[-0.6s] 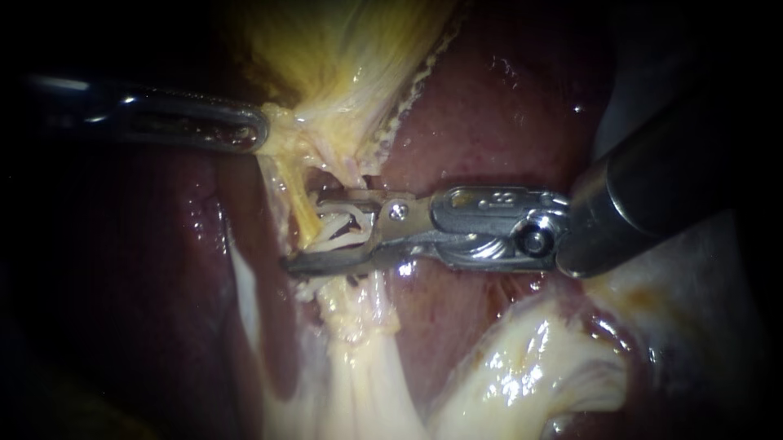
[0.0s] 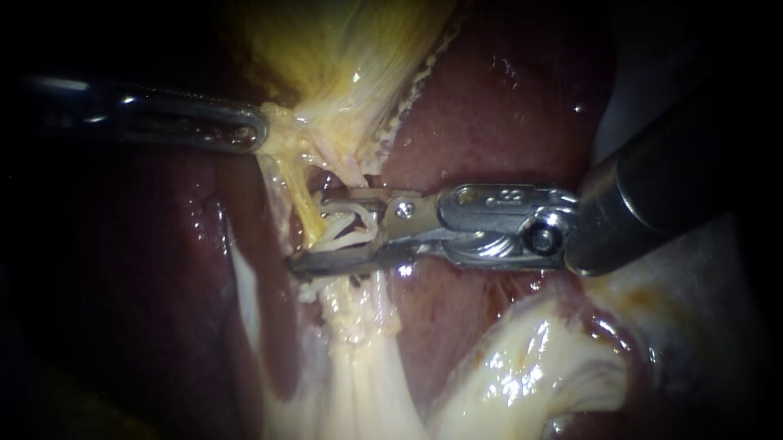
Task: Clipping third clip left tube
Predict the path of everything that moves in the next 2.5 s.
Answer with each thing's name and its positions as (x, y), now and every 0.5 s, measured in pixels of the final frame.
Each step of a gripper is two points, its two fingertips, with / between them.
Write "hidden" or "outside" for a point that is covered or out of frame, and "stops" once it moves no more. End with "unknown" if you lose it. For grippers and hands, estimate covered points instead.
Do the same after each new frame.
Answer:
white surgical clip: (339, 229) (351, 224) (347, 215) (335, 214) (314, 220) (303, 220)
right gripper: (289, 263)/(313, 198) (301, 262)/(322, 193) (300, 251)/(316, 189) (290, 248)/(300, 192) (267, 251)/(272, 201) (254, 248)/(257, 199)

